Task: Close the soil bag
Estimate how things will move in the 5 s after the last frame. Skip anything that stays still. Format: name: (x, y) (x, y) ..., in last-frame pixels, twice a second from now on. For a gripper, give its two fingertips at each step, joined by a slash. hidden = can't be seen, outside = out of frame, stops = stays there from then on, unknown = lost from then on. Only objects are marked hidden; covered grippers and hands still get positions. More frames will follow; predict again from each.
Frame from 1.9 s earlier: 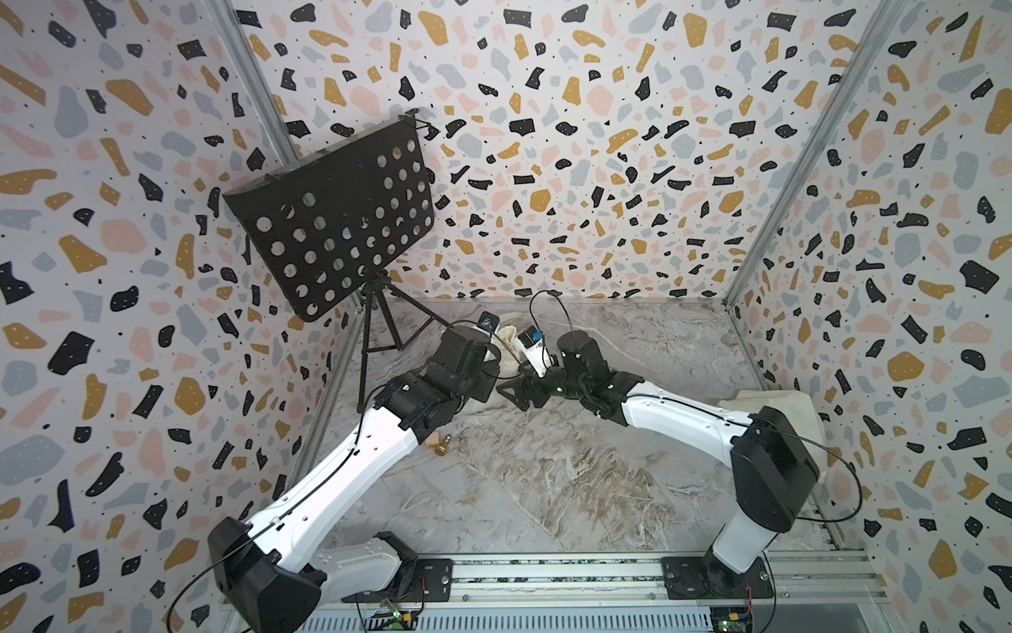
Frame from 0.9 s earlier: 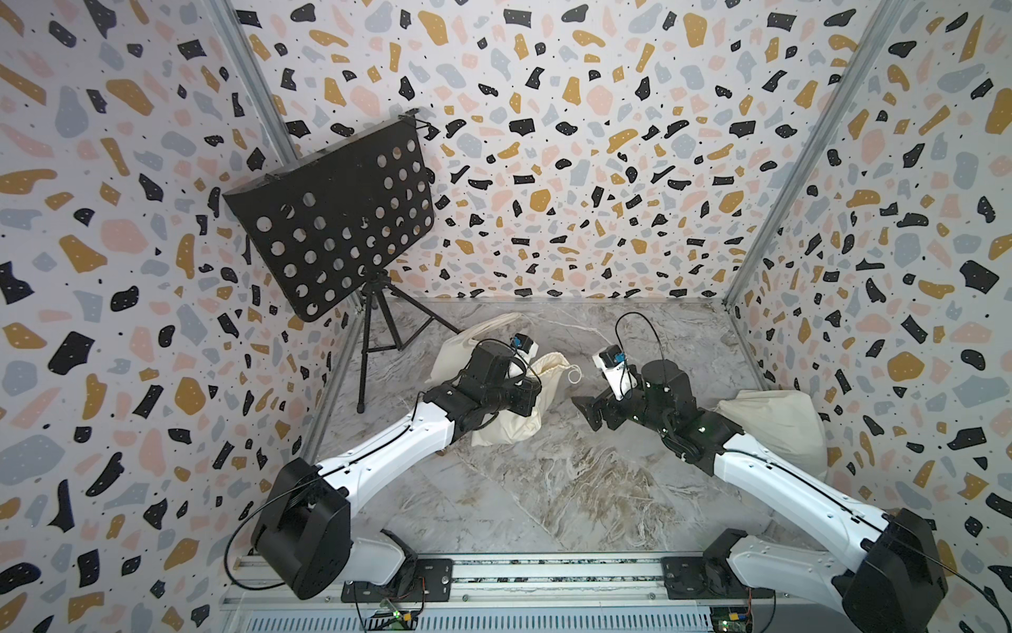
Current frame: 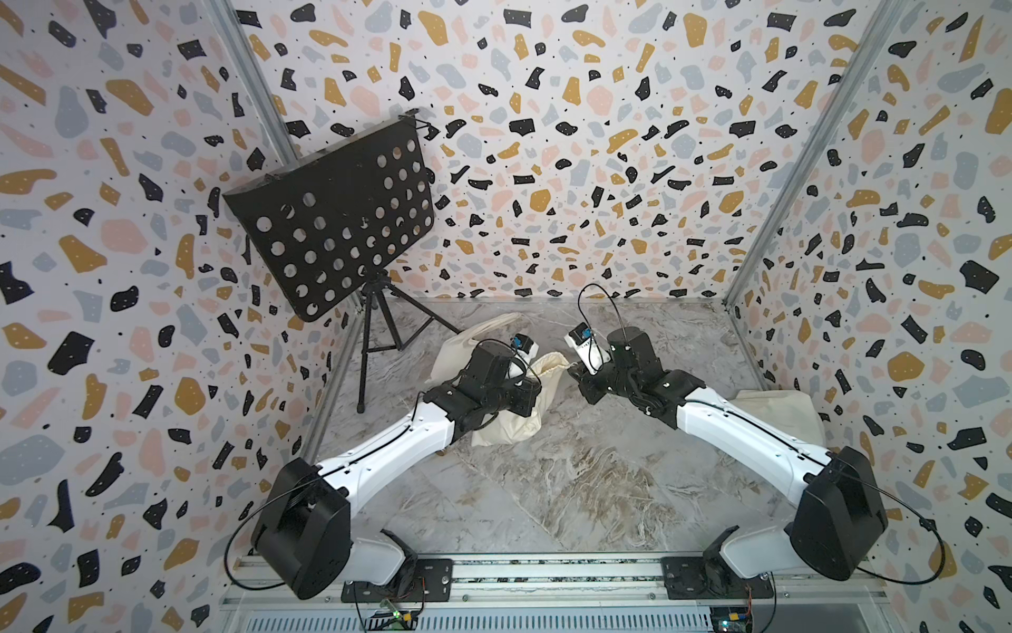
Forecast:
cream drawstring cloth bag: (517, 402) (552, 394) (575, 392) (539, 403) (545, 396) (553, 393) (542, 385) (540, 389) (536, 391) (537, 393) (544, 395)
robot's left gripper: (540, 389)/(541, 389) (515, 375)/(525, 380) (499, 349)/(532, 365) (542, 348)/(569, 374) (558, 355)/(561, 357) (553, 369)/(556, 371) (517, 376)/(539, 387) (533, 336)/(557, 359) (561, 342)/(562, 342) (560, 350)/(567, 356) (556, 339)/(576, 354)
robot's right gripper: (569, 371)/(572, 368) (585, 351)/(586, 350) (560, 329)/(560, 328) (555, 346)/(555, 346) (555, 349)/(555, 348) (593, 349)/(593, 348) (573, 342)/(574, 341) (552, 337)/(552, 337) (556, 341)/(557, 340) (569, 338)/(570, 337) (589, 336)/(589, 335)

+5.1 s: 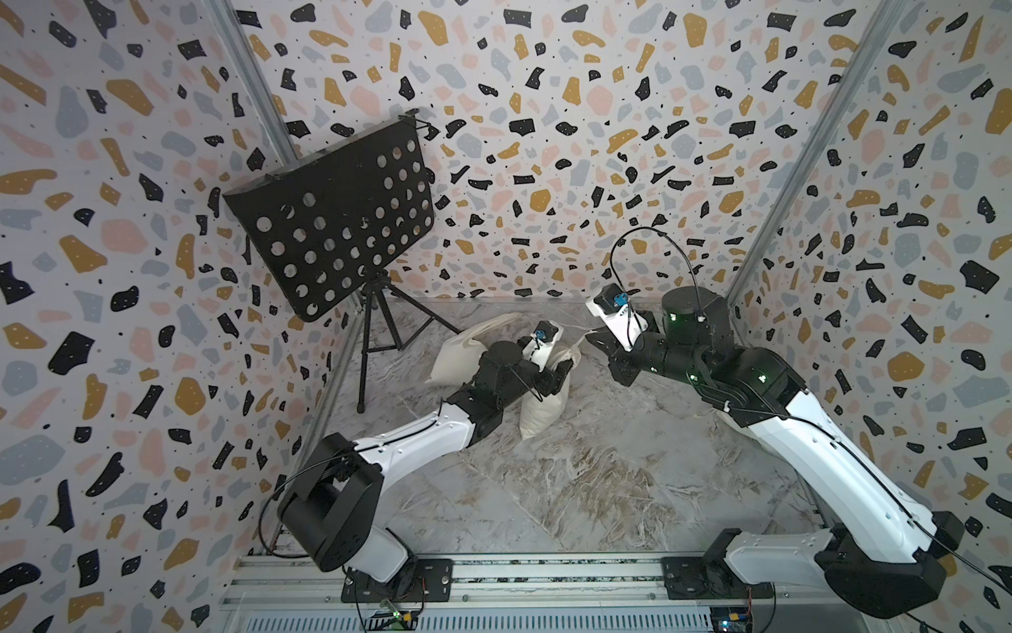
robot's left gripper: (549, 340)/(574, 359) (539, 335)/(566, 364) (562, 334)/(565, 338) (551, 334)/(552, 334) (555, 336)/(555, 336) (544, 333)/(545, 333) (545, 328)/(545, 328) (545, 324)/(545, 324) (556, 313)/(556, 313) (559, 313)/(559, 313) (551, 319)/(552, 319)
robot's right gripper: (586, 337)/(587, 336) (561, 334)/(562, 333) (558, 338)/(559, 337) (572, 374)/(583, 357) (537, 364)/(543, 354) (536, 354)/(538, 350) (533, 354)/(537, 348) (539, 361)/(546, 354) (553, 369)/(568, 348) (544, 345)/(555, 328) (539, 344)/(541, 341)

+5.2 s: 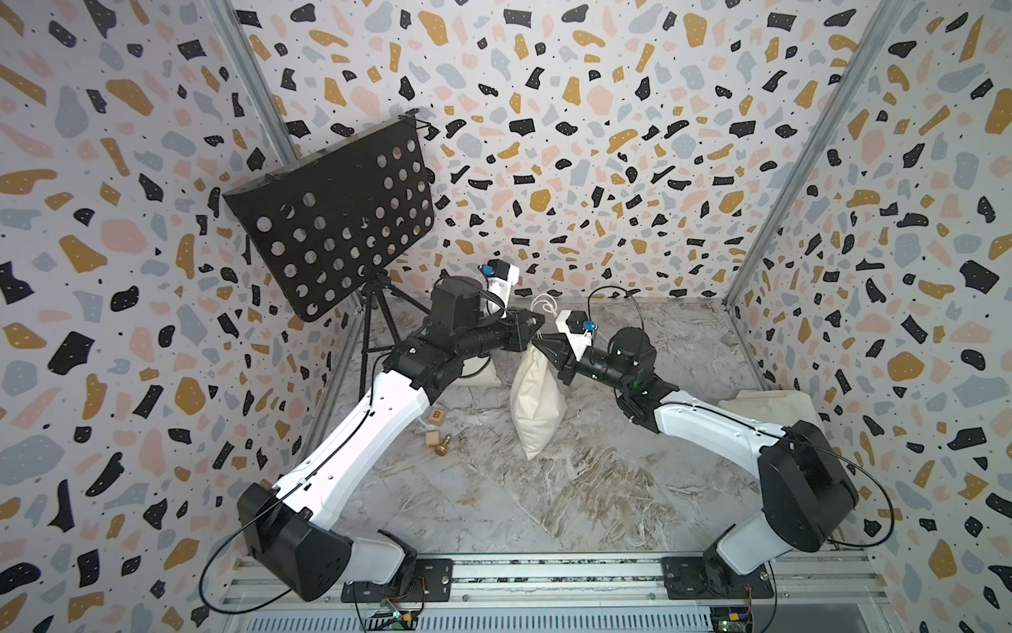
cream drawstring cloth bag: (536, 402) (554, 387) (571, 374) (567, 380) (564, 387) (561, 392) stops
robot's left gripper: (545, 318)/(546, 318) (542, 300)/(542, 300) (547, 303)/(548, 303) (557, 304)/(558, 304) (558, 301)/(558, 301) (548, 320)/(549, 320) (536, 307)/(536, 307) (543, 301)/(543, 301) (549, 299)/(549, 299) (544, 320)/(544, 320) (530, 300)/(531, 300)
robot's right gripper: (535, 346)/(537, 343) (541, 353)/(544, 350) (564, 363)/(573, 357) (556, 359)/(574, 340) (540, 335)/(547, 328) (545, 351)/(549, 348) (541, 358)/(547, 353) (549, 379)/(564, 365) (533, 338)/(543, 324) (541, 354)/(543, 352) (549, 369)/(556, 363)

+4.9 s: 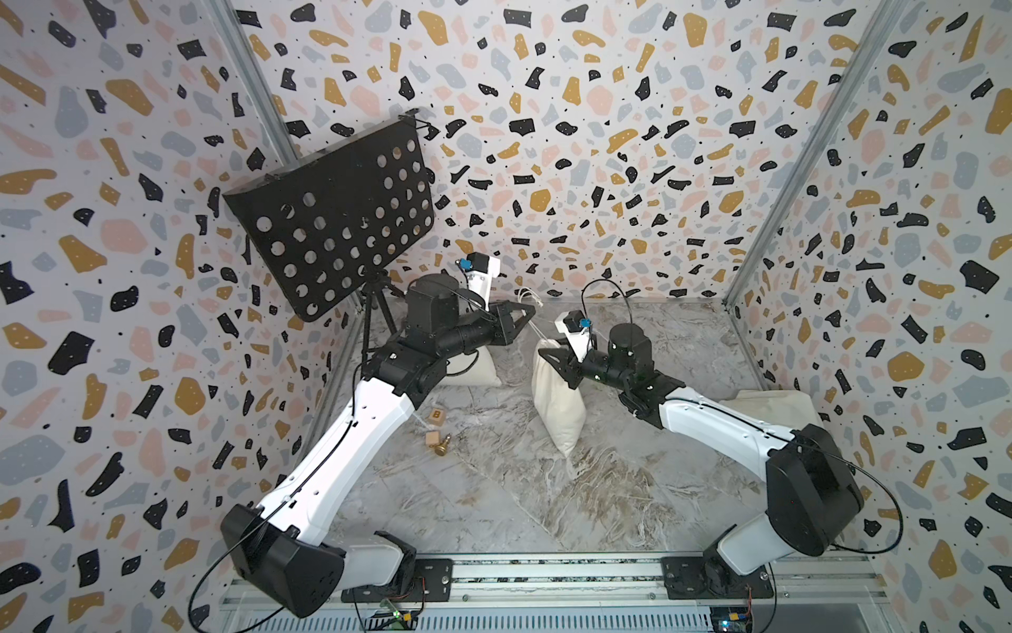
cream drawstring cloth bag: (558, 397) (564, 401) (558, 380) (542, 350) (533, 355) stops
cream drawstring cloth bag: (780, 430) (780, 430) (780, 430) (780, 430) (780, 430) (780, 430) (771, 423) (701, 399) (592, 374) (552, 389) (514, 402)
robot's left gripper: (533, 309)/(533, 309) (533, 308)/(533, 308) (488, 337)/(507, 338) (416, 368)/(462, 368) (417, 365)/(463, 368) (421, 365)/(469, 375) (419, 364)/(467, 374) (431, 367)/(476, 379) (450, 368)/(493, 387) (459, 363)/(502, 384) (472, 366)/(511, 394)
robot's right gripper: (541, 355)/(547, 349) (557, 398)/(573, 384) (554, 374)/(555, 373) (529, 345)/(548, 334) (627, 371)/(667, 357) (707, 422)/(743, 405) (733, 418)/(734, 417) (724, 343)/(725, 342) (601, 353)/(602, 352) (547, 354)/(547, 353) (526, 366)/(526, 365)

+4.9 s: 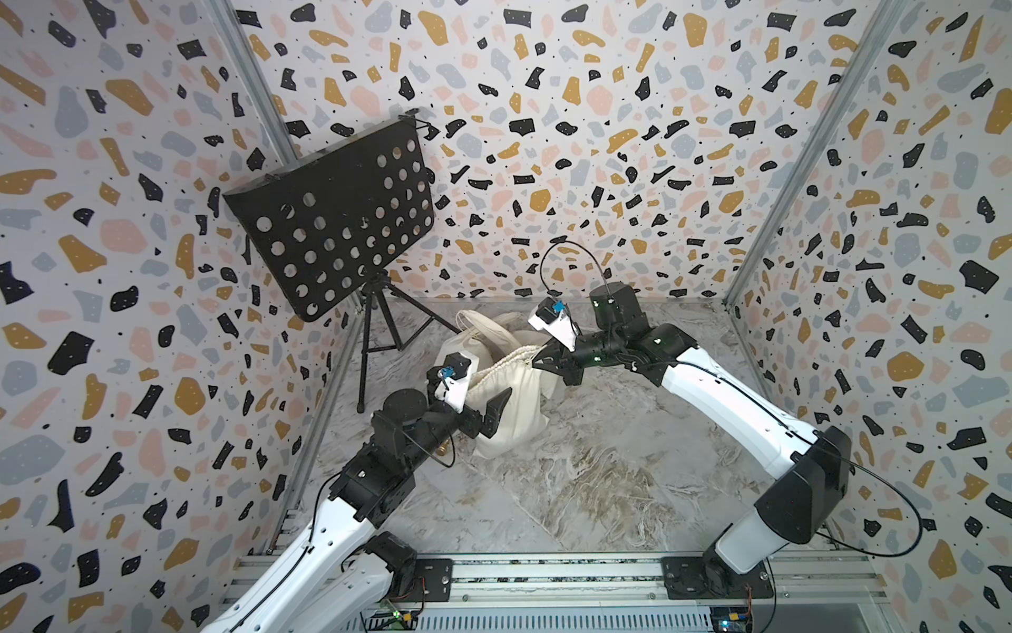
cream drawstring cloth bag: (514, 402) (516, 402) (526, 403) (528, 404) (528, 404) (528, 405) (531, 409) (538, 414) (540, 415) stops
robot's left gripper: (470, 365)/(510, 390) (478, 353)/(515, 387) (517, 364)/(532, 385) (527, 376)/(528, 377) (529, 377)/(530, 378) (526, 376)/(527, 377) (519, 362)/(532, 376) (549, 342)/(567, 367) (565, 355)/(580, 377) (584, 362)/(588, 369) (586, 360)/(587, 361)
robot's right gripper: (528, 362)/(528, 361) (534, 370)/(534, 369) (547, 372)/(547, 370) (570, 374)/(591, 350) (566, 385)/(586, 368) (567, 377)/(567, 376) (577, 359)/(577, 358) (574, 355)/(575, 354) (579, 355)/(580, 355) (585, 357)/(586, 356) (617, 363)/(618, 362)

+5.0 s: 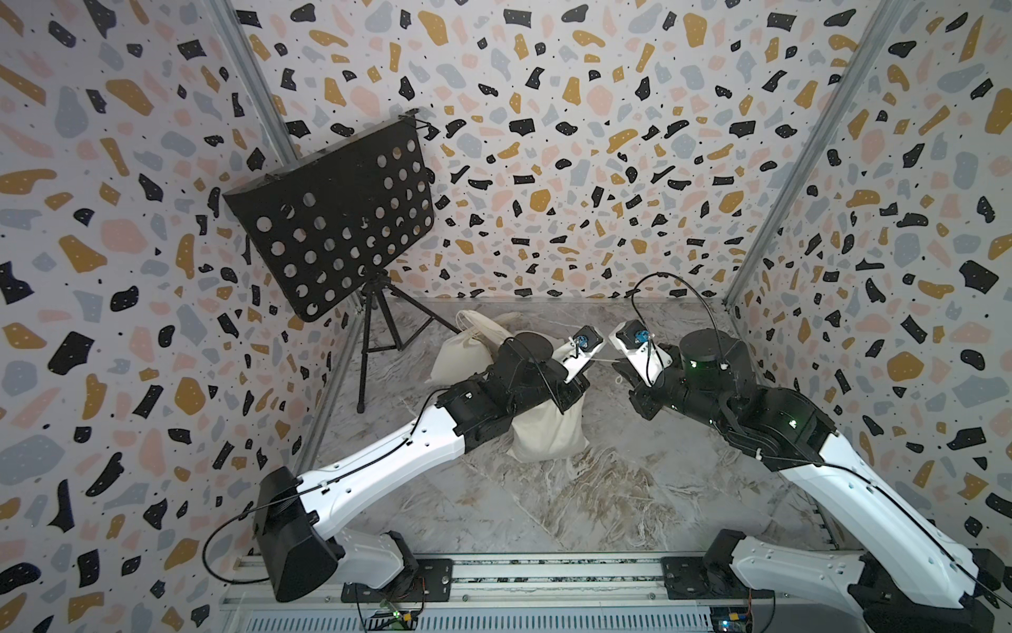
cream drawstring cloth bag: (547, 415) (544, 404) (490, 392) (497, 407) (503, 414) (507, 418) (512, 418) (512, 419) (501, 397) (498, 402) (522, 415)
small brass chess piece: hidden hidden hidden (449, 462) (455, 462) (462, 463) (470, 470) (480, 478) (504, 487) (522, 481) (530, 462)
robot's left gripper: (586, 360)/(587, 361) (531, 371)/(537, 376) (475, 373)/(494, 386) (516, 373)/(545, 408) (558, 377)/(567, 391) (554, 378)/(555, 378) (551, 376)/(556, 380) (548, 366)/(552, 369) (499, 371)/(506, 376) (484, 377)/(514, 403) (559, 384)/(581, 423)
robot's right gripper: (617, 363)/(618, 362) (660, 360)/(661, 359) (613, 356)/(614, 355) (581, 337)/(581, 336) (584, 336)/(585, 335) (623, 351)/(623, 350) (654, 354)/(655, 354) (654, 359)/(655, 359) (660, 357)/(661, 356) (644, 353)/(645, 352) (642, 349)/(643, 349)

